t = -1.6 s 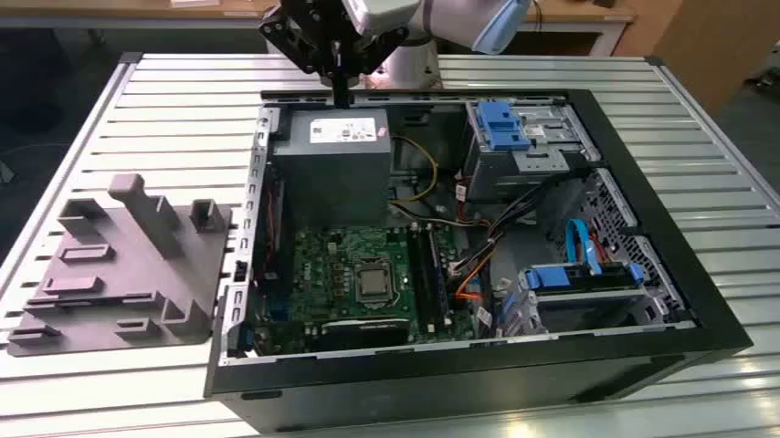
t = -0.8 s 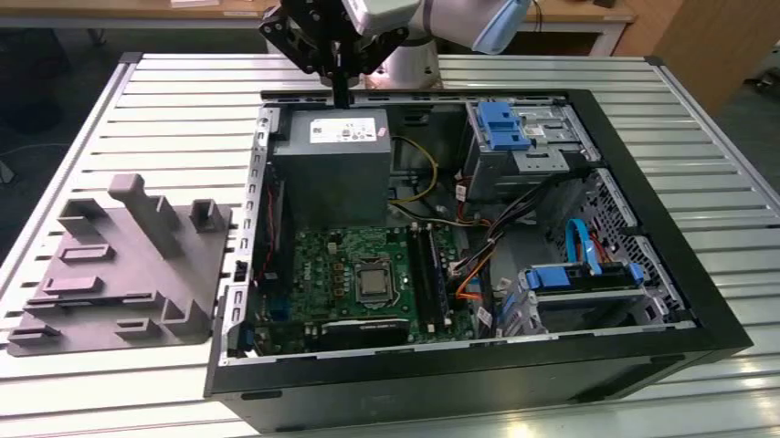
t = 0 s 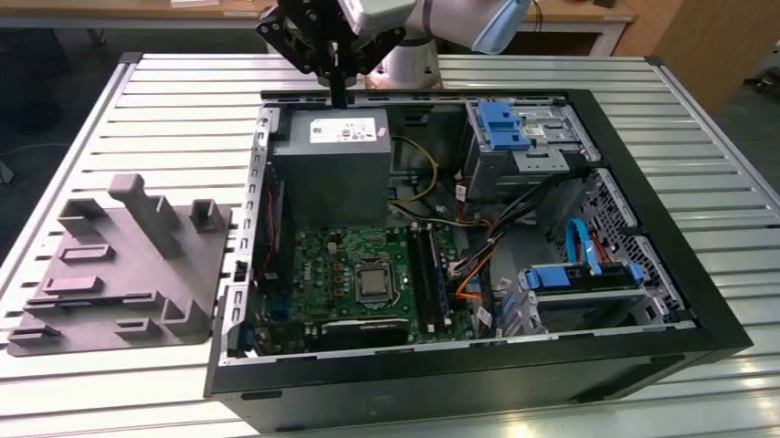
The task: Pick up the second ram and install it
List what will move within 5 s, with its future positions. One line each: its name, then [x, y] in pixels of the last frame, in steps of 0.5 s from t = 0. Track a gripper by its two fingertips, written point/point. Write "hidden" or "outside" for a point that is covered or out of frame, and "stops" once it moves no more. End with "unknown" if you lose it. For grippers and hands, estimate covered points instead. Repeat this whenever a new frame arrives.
gripper: [342, 112]/[342, 112] [338, 113]/[338, 113] [332, 113]/[332, 113] [324, 113]/[324, 113] [313, 114]/[313, 114] [303, 114]/[302, 114] [292, 114]/[292, 114] [282, 115]/[282, 115] [270, 115]/[270, 115] [258, 116]/[258, 116] [241, 116]/[241, 116]

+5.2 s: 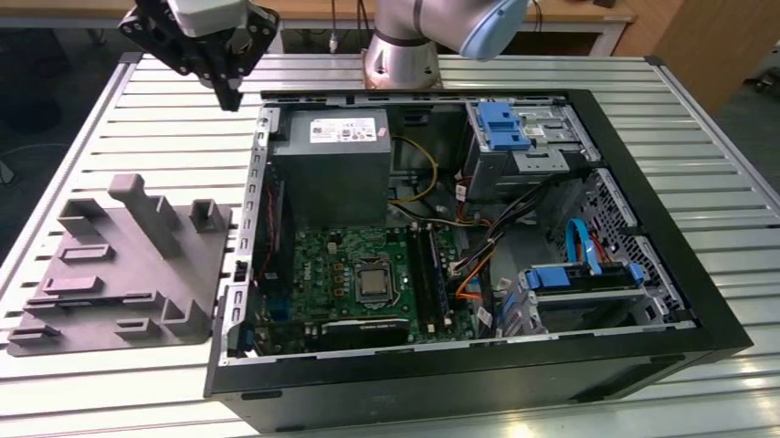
gripper: [236, 117]/[235, 117] [223, 117]/[223, 117] [211, 117]/[211, 117] [197, 118]/[197, 118] [183, 119]/[183, 119] [171, 120]/[170, 120] [156, 120]/[156, 120] [140, 121]/[140, 121] [123, 122]/[123, 122] [107, 122]/[107, 122] [92, 123]/[92, 123]

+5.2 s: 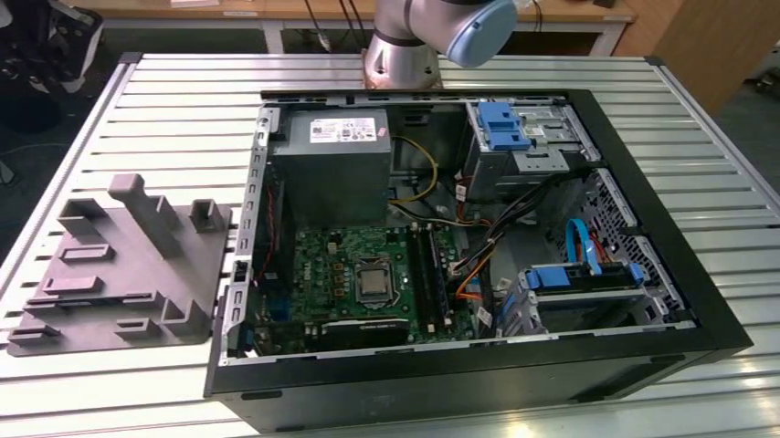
gripper: [87, 123]/[86, 123] [75, 125]/[75, 125] [67, 132]/[67, 132] [61, 140]/[61, 140] [59, 150]/[58, 150] [57, 158]/[57, 158] [55, 167]/[55, 167] [54, 175]/[54, 175] [53, 181]/[53, 181] [51, 188]/[51, 188] [49, 194]/[49, 194]

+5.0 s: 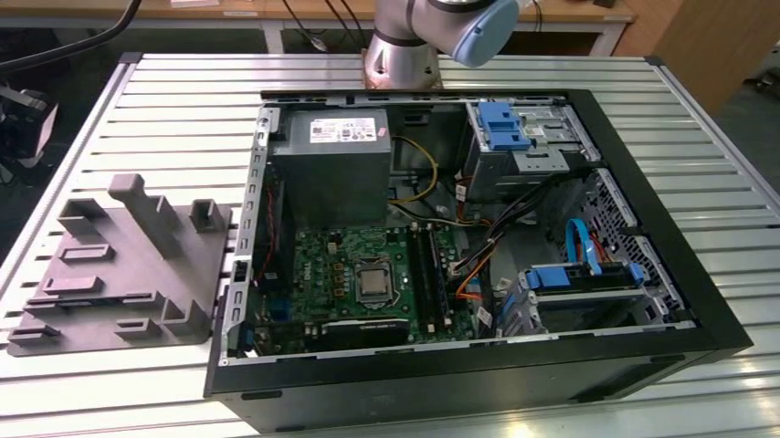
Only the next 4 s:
gripper: [49, 194]/[49, 194] [46, 199]/[46, 199] [43, 205]/[43, 205] [41, 211]/[41, 211] [40, 219]/[40, 219] [40, 227]/[40, 227] stops

